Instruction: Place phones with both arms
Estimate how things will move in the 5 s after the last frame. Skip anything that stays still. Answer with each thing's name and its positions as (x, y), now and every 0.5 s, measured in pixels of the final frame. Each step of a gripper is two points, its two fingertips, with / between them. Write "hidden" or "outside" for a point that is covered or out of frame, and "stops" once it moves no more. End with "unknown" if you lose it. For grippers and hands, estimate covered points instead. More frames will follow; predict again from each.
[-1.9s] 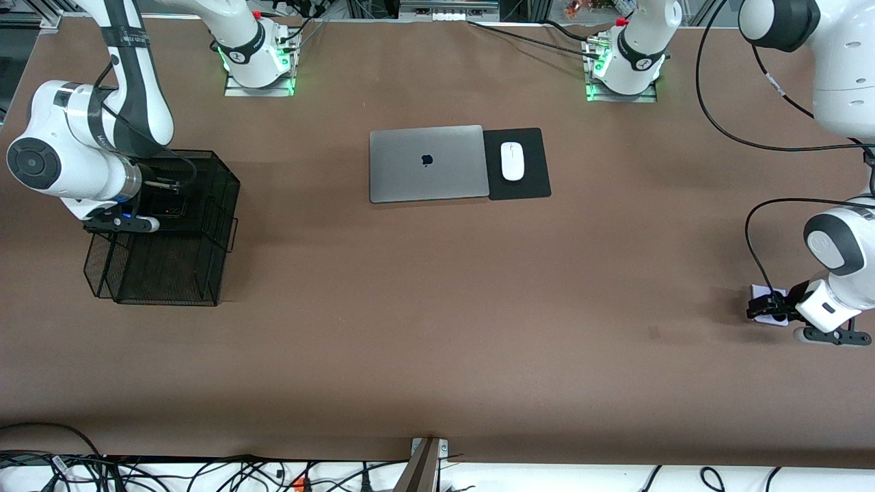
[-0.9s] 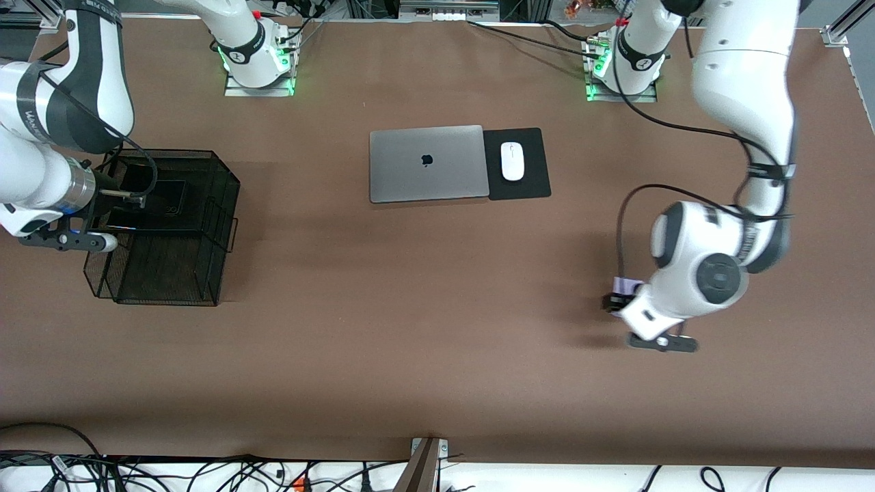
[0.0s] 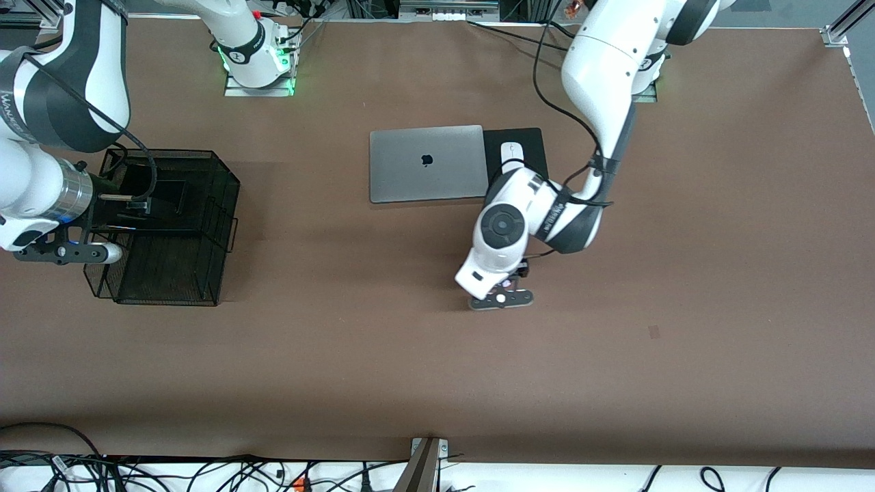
lavender flip phone: (509, 280) hidden hidden hidden hidden hidden (422, 271) stops
robot's left gripper: (475, 280)/(507, 276) (420, 275)/(453, 274) (408, 277)/(439, 275) (403, 280)/(439, 276) (403, 281)/(439, 277) (442, 286)/(481, 282) (535, 289)/(580, 287) (652, 289)/(703, 291) (704, 250)/(759, 253) (728, 186)/(787, 192) (735, 173)/(795, 179)
robot's right gripper: (122, 215)/(171, 217) (124, 215)/(172, 217) (122, 216)/(170, 217) (123, 216)/(171, 217) (135, 216)/(183, 216) (151, 217)/(199, 215) (246, 227)/(292, 221) (371, 247)/(411, 239) (403, 263)/(438, 253) (402, 268)/(436, 257) (405, 272)/(439, 262)

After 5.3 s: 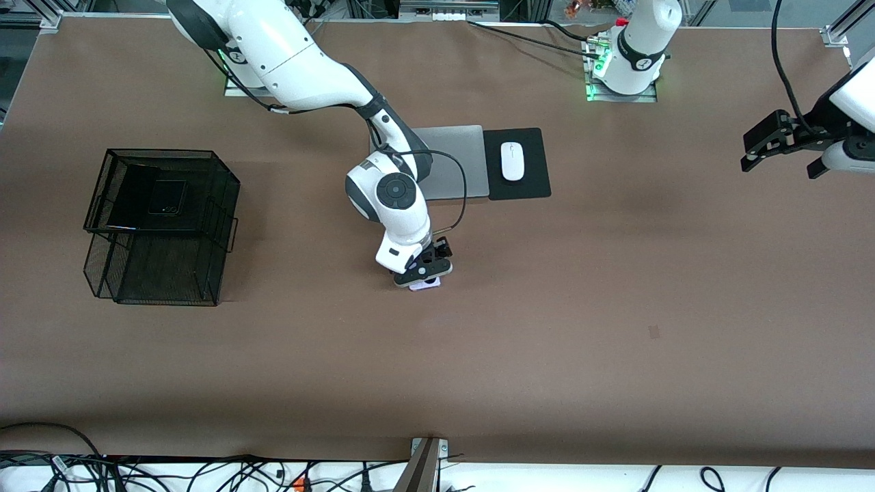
lavender flip phone: (422, 271) (423, 272) (366, 283) (253, 278) (161, 273) (156, 268) (160, 265) stops
robot's right gripper: (405, 273)/(439, 263) (407, 274)/(437, 265) (344, 283)/(379, 279) (217, 267)/(257, 265) (138, 263)/(178, 259) (143, 260)/(179, 257) (143, 256)/(177, 255) (147, 255)/(180, 255) (134, 265)/(173, 265) (111, 264)/(155, 261) (102, 226)/(148, 225)

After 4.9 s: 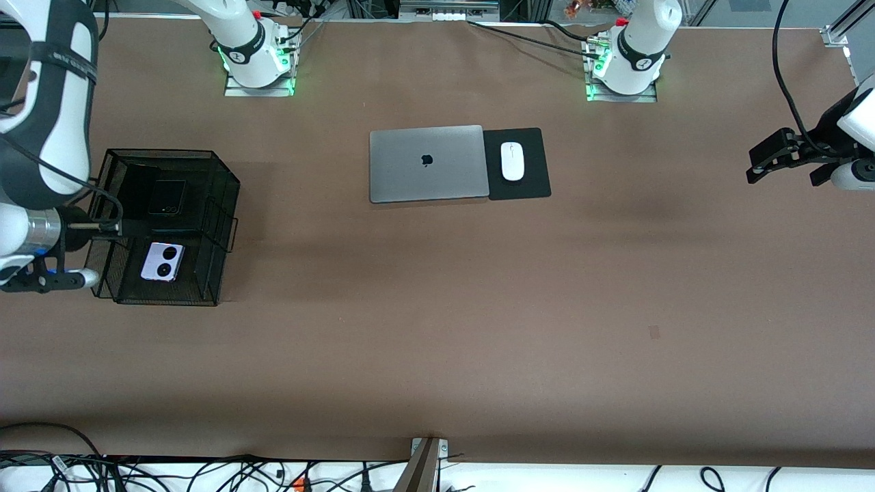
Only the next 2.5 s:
robot's right gripper: (102, 233)/(148, 231) (118, 188)/(167, 191) (145, 186)/(196, 191) (123, 198)/(174, 202) (117, 190)/(167, 193) (110, 183)/(158, 186)

